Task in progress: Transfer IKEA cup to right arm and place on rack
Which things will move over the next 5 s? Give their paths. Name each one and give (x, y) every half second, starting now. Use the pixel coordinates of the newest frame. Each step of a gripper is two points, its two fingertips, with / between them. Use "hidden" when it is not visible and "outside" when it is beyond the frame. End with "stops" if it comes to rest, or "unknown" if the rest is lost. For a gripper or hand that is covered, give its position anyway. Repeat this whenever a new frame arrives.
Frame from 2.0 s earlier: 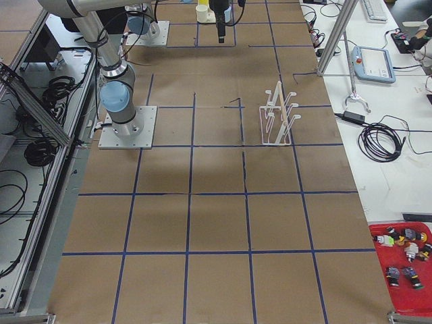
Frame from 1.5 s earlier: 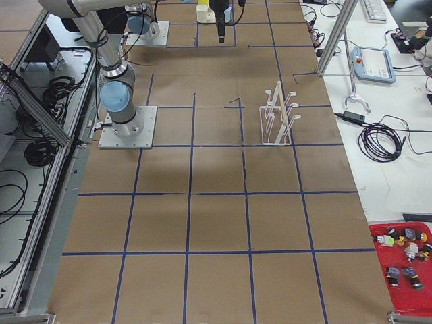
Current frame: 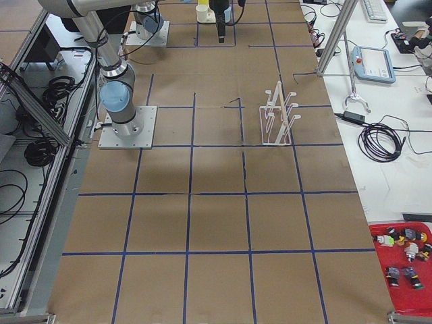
light blue cup: (225, 14) (225, 14) (225, 14) (225, 14) (225, 14) (225, 14) (226, 9) (227, 2) hidden hidden hidden
robot's left gripper: outside outside (225, 4)/(225, 10) (224, 10)/(224, 16) (224, 12)/(224, 18) (225, 14)/(225, 15) (227, 9)/(227, 10) outside outside outside outside
robot's right gripper: (220, 29)/(222, 42) (220, 29)/(222, 42) (220, 29)/(222, 42) (220, 29)/(222, 42) (220, 29)/(222, 42) (220, 29)/(222, 42) (220, 29)/(222, 42) (220, 29)/(222, 42) (221, 30)/(222, 43) (240, 29)/(240, 44) (259, 12)/(257, 30)

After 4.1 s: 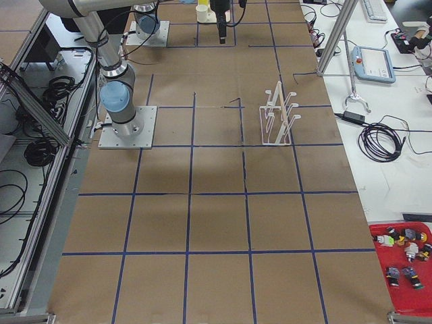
light blue cup: hidden hidden hidden hidden hidden (263, 18) (259, 19) (252, 21) stops
robot's left gripper: outside outside outside outside (251, 10)/(251, 10) (258, 14)/(258, 14) (252, 18)/(252, 18) (246, 19)/(246, 19) stops
robot's right gripper: (221, 30)/(223, 43) (244, 27)/(244, 42) (261, 10)/(258, 29) (259, 11)/(252, 31) (254, 18)/(245, 35) (252, 20)/(243, 36) (252, 19)/(243, 36) (251, 17)/(241, 34) (253, 17)/(244, 34) (258, 16)/(249, 32) (259, 17)/(250, 33)

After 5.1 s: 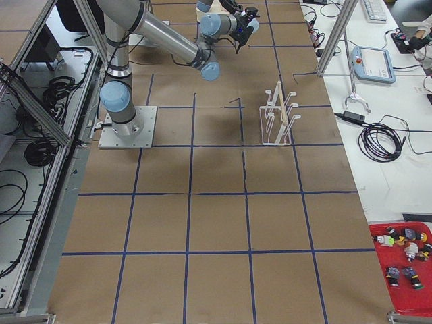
light blue cup: (250, 24) (250, 24) (251, 24) (251, 24) (255, 26) (264, 32) (275, 40) (292, 54) (300, 71) (303, 81) (299, 84)
robot's left gripper: (243, 19)/(243, 19) (243, 19)/(242, 19) (243, 19)/(243, 19) (245, 18)/(241, 17) (246, 13)/(234, 10) (243, 5)/(233, 1) (251, 4)/outside (250, 8)/(253, 7) outside outside outside
robot's right gripper: (259, 17)/(250, 33) (259, 18)/(250, 33) (258, 19)/(251, 31) (258, 19)/(251, 30) (259, 19)/(252, 31) (267, 21)/(263, 35) (279, 36)/(281, 50) (297, 45)/(302, 55) (308, 65)/(313, 75) (309, 73)/(313, 83) (304, 74)/(309, 84)

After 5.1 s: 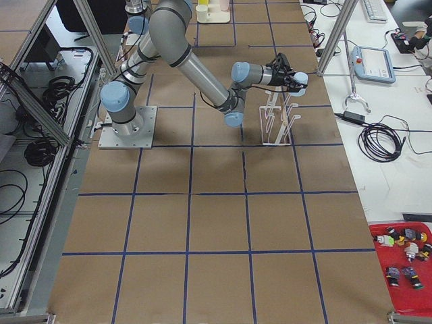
light blue cup: (298, 84) (296, 90) (294, 96) (293, 101) stops
robot's left gripper: outside outside outside outside (202, 2)/(202, 9) (204, 9)/(203, 16) (204, 11)/(204, 19) (204, 15)/(204, 17) (205, 11)/(205, 11) outside outside
robot's right gripper: (303, 77)/(308, 86) (302, 79)/(307, 90) (300, 76)/(307, 90) (302, 64)/(310, 78) (294, 31)/(303, 45) (279, 5)/(287, 22) outside/(281, 18) outside/(281, 18) outside/(282, 19) outside/(281, 18) (272, 2)/(274, 24)

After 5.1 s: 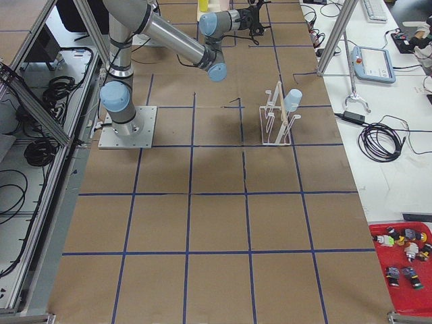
white cup: hidden hidden hidden hidden (265, 5) (256, 13) (254, 15) (253, 17) (252, 19) stops
robot's left gripper: outside outside outside outside (260, 3)/(260, 3) (247, 14)/(247, 14) (245, 17)/(244, 17) stops
robot's right gripper: (271, 4)/(271, 26) (269, 8)/(265, 29) (269, 8)/(265, 28) (269, 9)/(265, 29) (269, 10)/(265, 30) (269, 10)/(265, 30) (269, 11)/(264, 31) (265, 18)/(258, 36) (260, 18)/(252, 34) stops

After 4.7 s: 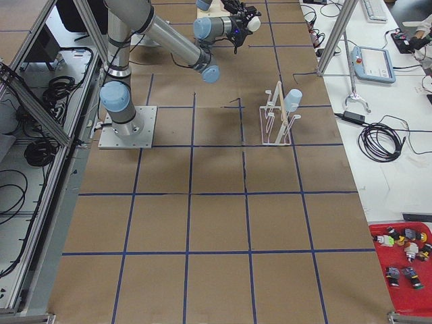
white cup: (252, 21) (252, 21) (252, 21) (252, 22) (252, 22) (252, 21) (252, 21) (252, 21) (261, 27) (271, 32) (278, 46)
robot's left gripper: (246, 19)/(245, 19) (246, 19)/(245, 19) (246, 19)/(245, 19) (245, 19)/(245, 19) (245, 19)/(245, 19) (246, 18)/(245, 18) (249, 18)/(244, 18) (250, 10)/(238, 10) outside outside outside/(259, 1)
robot's right gripper: (261, 15)/(253, 32) (260, 16)/(252, 32) (260, 16)/(252, 32) (262, 16)/(253, 32) (262, 16)/(253, 31) (262, 18)/(256, 29) (262, 17)/(256, 28) (262, 17)/(256, 28) (268, 18)/(262, 29) (278, 24)/(276, 38) (283, 35)/(286, 48)

